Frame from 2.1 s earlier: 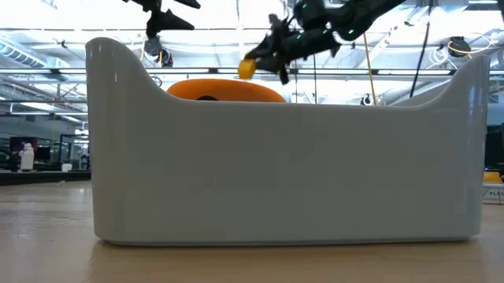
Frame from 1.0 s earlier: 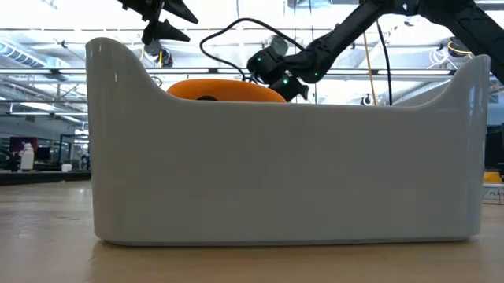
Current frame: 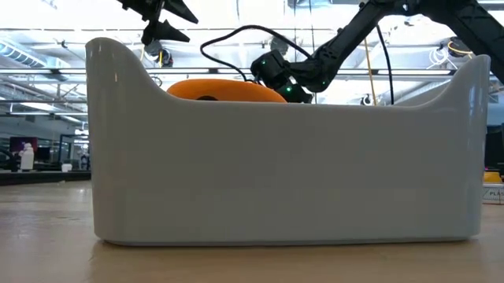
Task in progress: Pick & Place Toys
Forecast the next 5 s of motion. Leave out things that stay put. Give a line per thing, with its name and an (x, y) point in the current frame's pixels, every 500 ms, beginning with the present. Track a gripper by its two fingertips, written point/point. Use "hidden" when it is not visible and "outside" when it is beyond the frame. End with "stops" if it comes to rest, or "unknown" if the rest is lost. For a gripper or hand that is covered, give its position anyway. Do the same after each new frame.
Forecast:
robot's left gripper: (192, 39)/(200, 22) (192, 39)/(200, 22) (192, 39)/(200, 22) (192, 40)/(200, 22) (187, 41)/(195, 22) (169, 64)/(175, 43) (126, 78)/(132, 48) (109, 36)/outside (114, 65)/(139, 10) (136, 49)/outside (138, 43)/outside
robot's right gripper: (221, 141)/(226, 142) (221, 144)/(225, 144) (221, 144)/(225, 144) (221, 144)/(225, 144) (217, 117)/(223, 119) (238, 77)/(243, 82) (256, 65)/(259, 72) (289, 52)/(289, 65) (425, 93)/(418, 98) outside/(498, 148) outside

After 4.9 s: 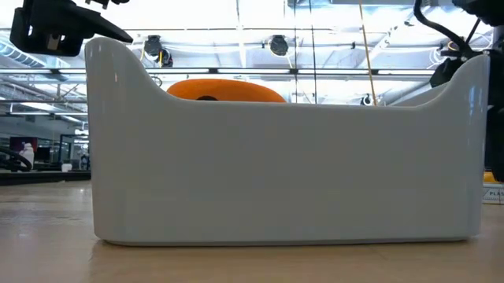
robot's left gripper: (138, 44)/outside (138, 43)/outside (137, 44)/outside (137, 46)/outside (138, 46)/outside (149, 52)/outside (151, 53)/outside (151, 53)/outside (151, 53)/outside (149, 57)/(173, 1) (149, 58)/(172, 2)
robot's right gripper: outside outside/(481, 187) (481, 164)/(459, 169) (486, 135)/(459, 151) (502, 175)/(469, 173) outside/(466, 176) outside/(472, 182) outside/(474, 174) outside/(474, 172) outside/(475, 182) outside/(472, 187)

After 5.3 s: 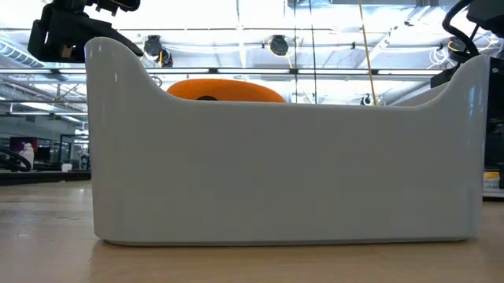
playing card box: (491, 187) (491, 187) (492, 170) (490, 171) (485, 146) (448, 90) (370, 3) (367, 2) (365, 1) (334, 9) (281, 50)
robot's left gripper: (149, 58)/(172, 2) (149, 58)/(172, 2) (149, 58)/(172, 2) (149, 58)/(172, 2) (171, 54)/(193, 0) outside outside (335, 4)/outside outside outside (258, 52)/(261, 45)
robot's right gripper: outside/(467, 186) outside/(468, 186) outside/(470, 189) (488, 196)/(463, 188) (490, 182)/(483, 182) (402, 66)/(398, 75) outside/(351, 2) outside/(344, 3) outside/(344, 5) outside/(330, 3) outside/(312, 34)

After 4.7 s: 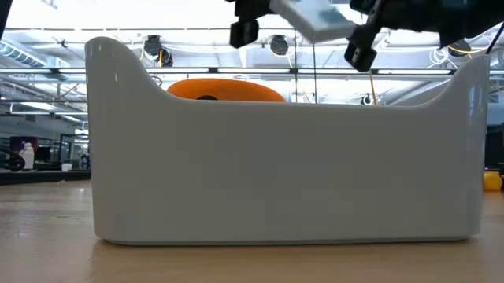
playing card box: (313, 16) (259, 73) hidden hidden hidden hidden hidden hidden hidden hidden hidden
robot's left gripper: (298, 10)/outside (252, 62)/(254, 55) (251, 110)/(253, 105) (255, 130)/(256, 125) (263, 137)/(265, 131) (262, 140)/(265, 134) (262, 138)/(265, 132) (261, 141)/(267, 129) (262, 137)/(270, 122) (264, 87)/(269, 74) (257, 84)/(262, 72)
robot's right gripper: outside/(321, 16) (315, 8)/(309, 40) (311, 42)/(311, 68) (313, 60)/(315, 82) (314, 68)/(317, 88) (315, 69)/(318, 89) (315, 69)/(318, 88) (315, 69)/(318, 88) (315, 69)/(318, 88) stops

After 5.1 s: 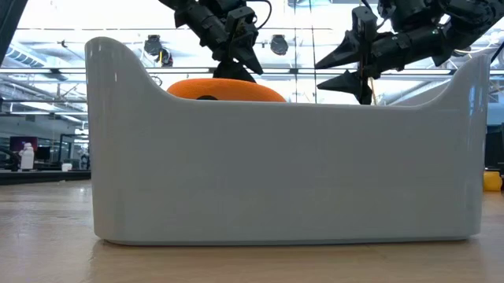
small green block: hidden hidden hidden hidden hidden hidden hidden hidden (368, 100) (331, 49) (314, 18)
robot's left gripper: (257, 84)/(263, 72) (257, 84)/(262, 72) (258, 84)/(262, 72) (261, 80)/(266, 69) (262, 79)/(267, 67) (262, 80)/(267, 67) (262, 80)/(267, 67) (263, 79)/(268, 67) (264, 78)/(269, 66) (287, 55)/(289, 48) (303, 26)/(306, 26)
robot's right gripper: (314, 68)/(316, 85) (383, 100)/(380, 106) (449, 116)/(438, 120) (480, 152)/(452, 151) (480, 170)/(453, 167) (488, 183)/(459, 177) (481, 185)/(465, 181) (476, 183)/(463, 180) (397, 132)/(394, 133) (316, 23)/(316, 38) (310, 6)/(307, 24)

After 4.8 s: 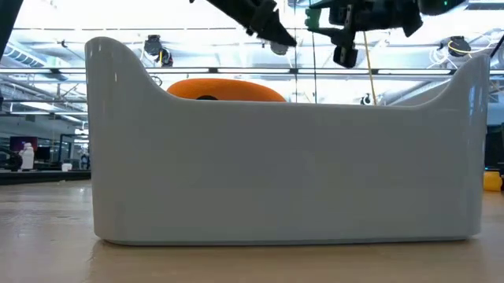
small green block: (313, 19) (316, 16) (317, 15) (317, 11) (317, 8) hidden hidden hidden hidden (292, 8) (279, 52)
robot's left gripper: (293, 42)/(297, 42) (308, 17)/(311, 17) (314, 4)/outside outside (317, 3)/outside (319, 6)/(325, 1) (319, 6)/(325, 1) (321, 3)/(324, 0) outside (305, 3)/outside (277, 61)/(280, 58)
robot's right gripper: (310, 8)/(309, 26) (314, 14)/(311, 31) (314, 5)/(310, 22) outside/(310, 17) outside/(311, 12) outside/(311, 6) outside/(311, 6) outside/(311, 7) outside/(310, 12) outside/(308, 33) (316, 12)/(309, 44)

